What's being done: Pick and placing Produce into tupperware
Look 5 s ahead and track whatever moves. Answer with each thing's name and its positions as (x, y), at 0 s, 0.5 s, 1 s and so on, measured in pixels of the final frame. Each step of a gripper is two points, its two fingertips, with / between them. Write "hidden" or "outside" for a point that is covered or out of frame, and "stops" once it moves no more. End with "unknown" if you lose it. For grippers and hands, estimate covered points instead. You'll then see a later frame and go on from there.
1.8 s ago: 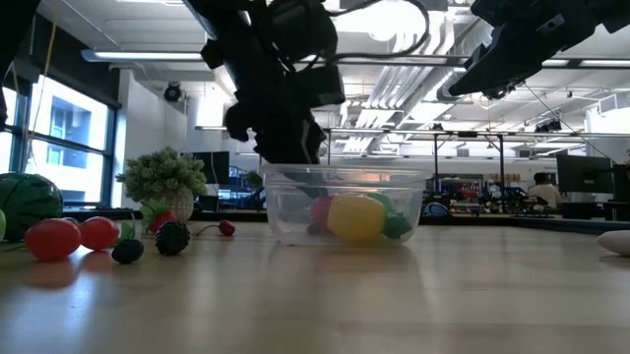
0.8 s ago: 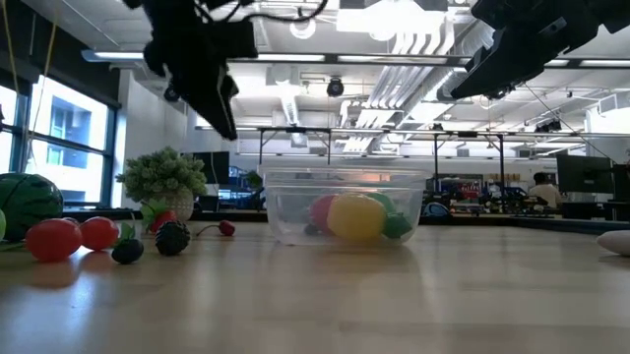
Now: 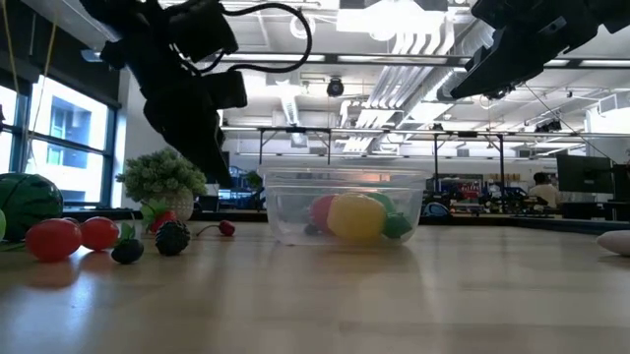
robot's left gripper: (233, 172)/(231, 168) (231, 198)/(229, 196) (230, 217)/(228, 218) (231, 217)/(230, 217) (230, 217)/(230, 217) (240, 208)/(239, 208) (247, 172)/(246, 171) (291, 67)/(290, 61) (310, 115)/(309, 111) (322, 168)/(322, 166) (314, 186)/(313, 184)

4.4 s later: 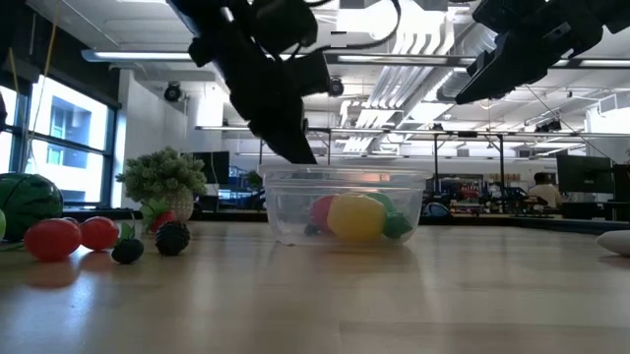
robot's left gripper: (321, 157)/(321, 156) (315, 185)/(314, 184) (314, 186)/(312, 183) (293, 124)/(289, 116) (196, 117)/(192, 111) (175, 152)/(170, 147) (173, 164)/(171, 162) (174, 188)/(170, 187) (172, 202)/(168, 203) (169, 212)/(163, 216) (169, 212)/(164, 215)

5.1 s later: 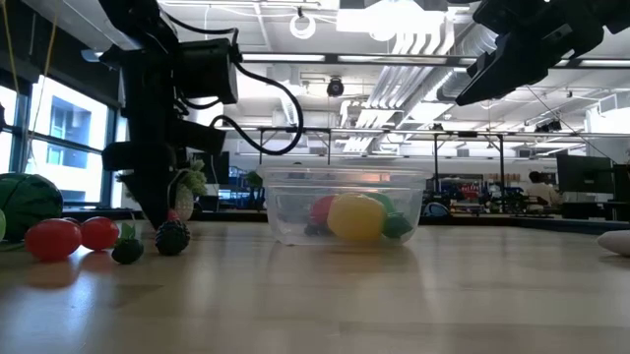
red strawberry with green leaves: (164, 218) (194, 177) (223, 136) (285, 33) (308, 89) (316, 168) (308, 202) (296, 220) stops
robot's left gripper: (169, 212)/(164, 215) (173, 211)/(169, 214) (212, 169)/(210, 168) (295, 29)/(293, 12) (323, 79)/(319, 65) (323, 165)/(322, 160) (309, 184)/(306, 181) (309, 186)/(305, 182) (298, 111)/(291, 101) (235, 18)/(228, 3) (105, 76)/(90, 63)

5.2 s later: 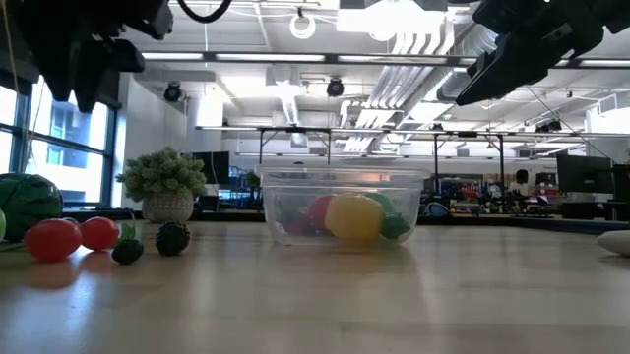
robot's left gripper: (86, 93)/(66, 81) (134, 81)/(111, 61) (98, 98)/(83, 86) (90, 95)/(89, 92) (68, 83)/(81, 66) (25, 110)/(38, 98) (29, 130)/(42, 123) (47, 130)/(60, 120) (30, 139)/(56, 135) outside/(39, 135) (6, 132)/(63, 137)

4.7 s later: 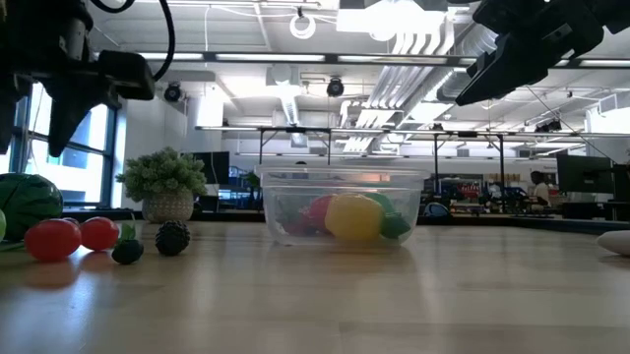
robot's left gripper: (4, 132)/(53, 135) outside/(74, 138) outside/(63, 166) outside/(63, 191) outside/(59, 208) outside/(57, 209) outside/(58, 209) outside/(53, 220) outside/(40, 219) outside/(44, 220) outside/(41, 220)

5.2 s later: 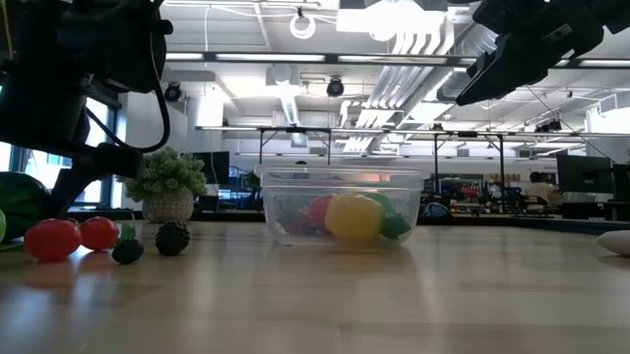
green toy watermelon: (13, 206) (11, 206) (9, 205) (21, 187) (97, 129) (209, 50) (304, 104) (313, 140) (317, 151) (318, 166) (314, 187)
robot's left gripper: outside/(37, 219) outside/(36, 218) outside/(32, 217) outside/(34, 214) (81, 132)/(139, 131) (200, 65)/(241, 48) (296, 116)/(335, 93) (309, 148)/(350, 128) (317, 154)/(355, 142) (322, 164)/(352, 159) (324, 174)/(354, 172)

